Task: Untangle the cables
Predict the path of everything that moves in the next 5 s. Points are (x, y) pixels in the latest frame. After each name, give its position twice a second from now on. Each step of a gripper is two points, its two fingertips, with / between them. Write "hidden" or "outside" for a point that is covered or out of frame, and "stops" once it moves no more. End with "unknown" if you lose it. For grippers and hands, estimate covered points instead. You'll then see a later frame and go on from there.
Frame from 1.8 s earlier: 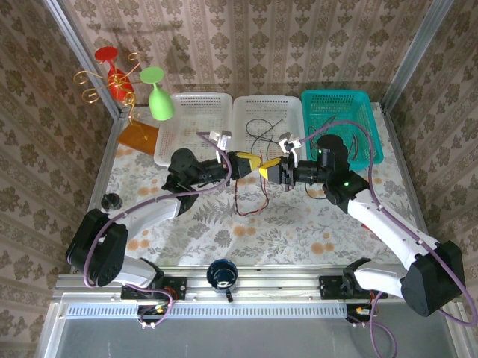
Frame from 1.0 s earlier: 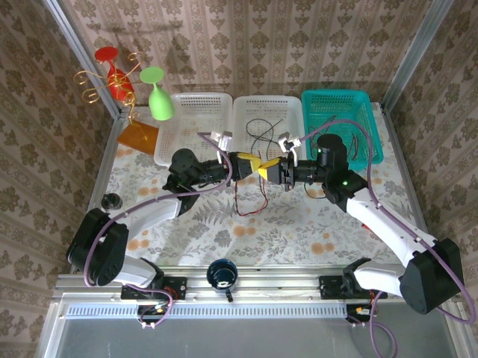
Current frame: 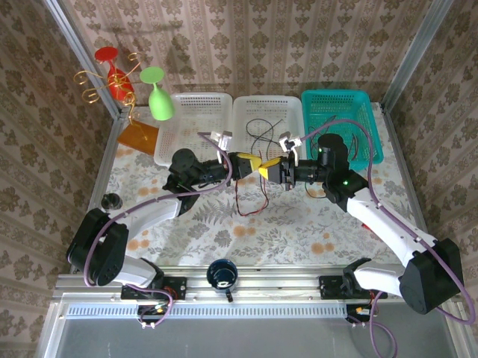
black cable: (252, 195) (254, 196) (254, 196) (251, 195) (247, 195) (225, 173) (202, 162) (188, 167) (190, 170) (192, 174) (216, 147)
red cable: (253, 193) (255, 194) (255, 195) (255, 194) (255, 192) (281, 168) (304, 156) (320, 164) (333, 175) (346, 185) (348, 187)
robot's left gripper: (261, 161)/(261, 161) (261, 162)/(261, 162) (261, 162)/(261, 162) (259, 161)/(259, 161) (244, 157)/(244, 157) (182, 153)/(182, 153) (146, 160)/(147, 160) (107, 174)/(107, 173) (112, 173)/(112, 173) (161, 139)/(161, 139) (200, 95)/(200, 95)
robot's right gripper: (260, 169)/(260, 169) (262, 168)/(264, 165) (261, 168)/(262, 166) (262, 168)/(263, 168) (274, 161)/(274, 161) (321, 142)/(322, 141) (371, 142)/(371, 142) (413, 157)/(413, 157) (412, 163)/(413, 163) (393, 145)/(394, 145) (380, 143)/(380, 143)

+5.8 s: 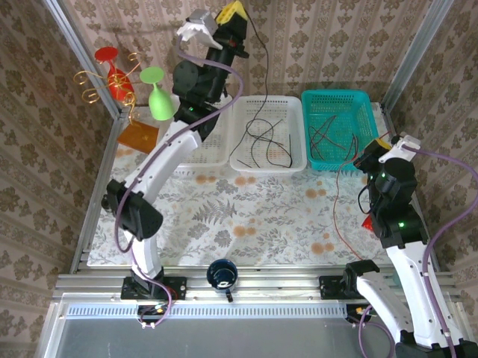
black cable: (261, 91) (276, 107) (287, 149) (281, 152) stops
red cable: (345, 187) (347, 185) (347, 186) (347, 186) (352, 166) (357, 145) (354, 123) (347, 98) (339, 84) (333, 115) (329, 139)
robot's left gripper: (237, 4)/(238, 4) (250, 42)/(250, 42) (260, 120)/(260, 120) (263, 130)/(264, 130) (260, 144)/(270, 148) (248, 118)/(268, 123) (237, 121)/(258, 127) (222, 142)/(244, 147) (221, 143)/(243, 148) (225, 145)/(247, 151) (224, 151)/(247, 157)
robot's right gripper: (377, 140)/(378, 140) (380, 139)/(380, 139) (382, 141)/(382, 141) (381, 142)/(382, 143) (382, 142)/(382, 142) (398, 117)/(398, 117) (409, 49)/(410, 49) outside (356, 51)/(357, 51) (341, 117)/(341, 117) (337, 139)/(337, 139)

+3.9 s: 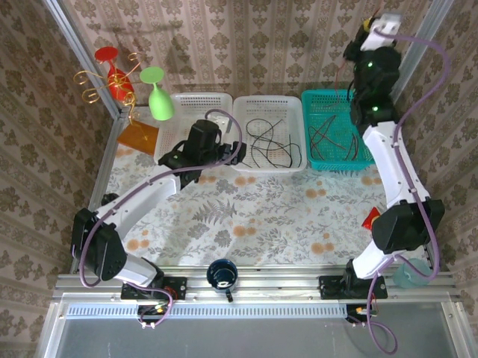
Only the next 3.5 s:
red cable: (341, 78) (335, 109) (329, 139) stops
robot's left gripper: (219, 141)/(242, 146) (226, 145)/(248, 151) (224, 149)/(246, 155) (222, 151)/(244, 157) (188, 151)/(215, 154) (148, 172)/(176, 170) (141, 174)/(170, 175) (148, 176)/(174, 178)
robot's right gripper: (370, 21)/(370, 21) (339, 113)/(340, 113) (339, 134)/(339, 134) (331, 137)/(344, 142) (339, 121)/(364, 131) (328, 175)/(355, 180) (326, 169)/(353, 172) (323, 163)/(349, 165)

